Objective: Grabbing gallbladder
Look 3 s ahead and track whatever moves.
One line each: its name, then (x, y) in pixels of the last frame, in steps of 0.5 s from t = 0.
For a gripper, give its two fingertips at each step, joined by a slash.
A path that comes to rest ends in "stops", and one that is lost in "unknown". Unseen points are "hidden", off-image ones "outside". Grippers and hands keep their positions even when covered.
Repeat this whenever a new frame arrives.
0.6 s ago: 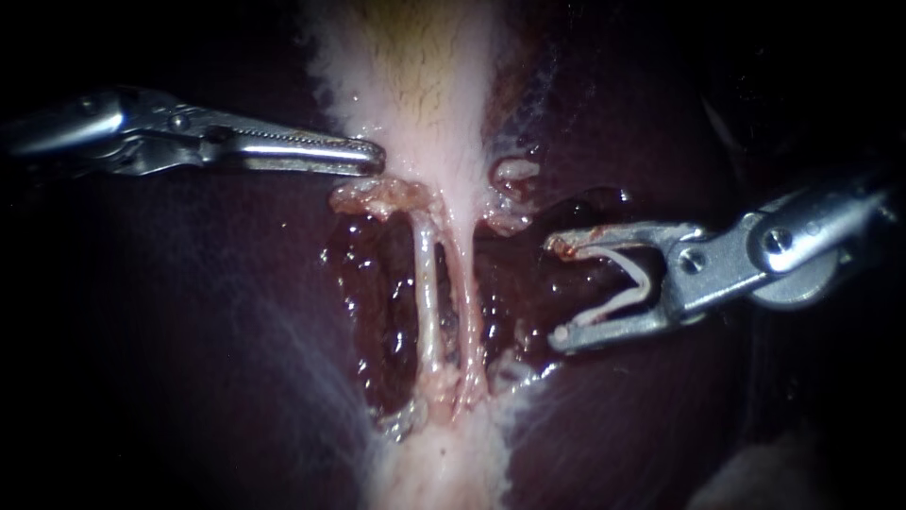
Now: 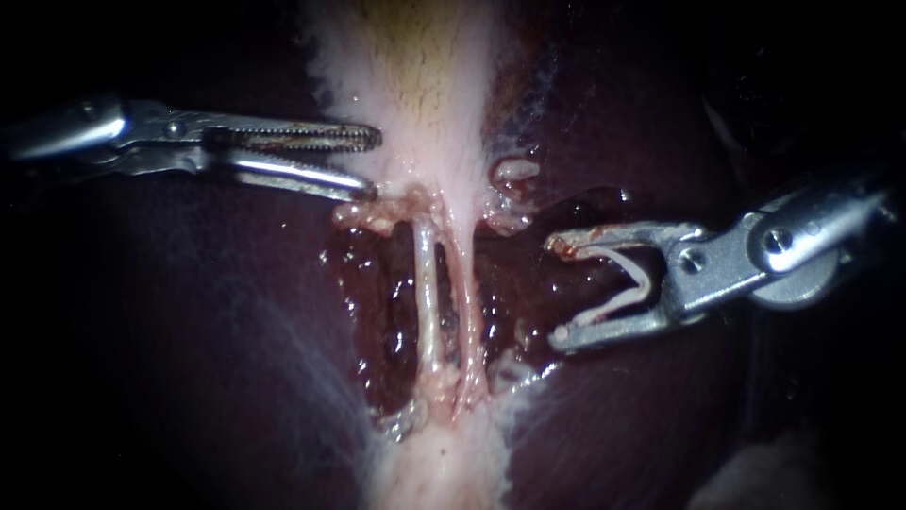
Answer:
left gripper: (379, 136)/(375, 193) (376, 133)/(364, 237) (372, 130)/(353, 282) (382, 148)/(367, 270) (392, 166)/(382, 258) (389, 188)/(382, 238) (385, 188)/(382, 203)

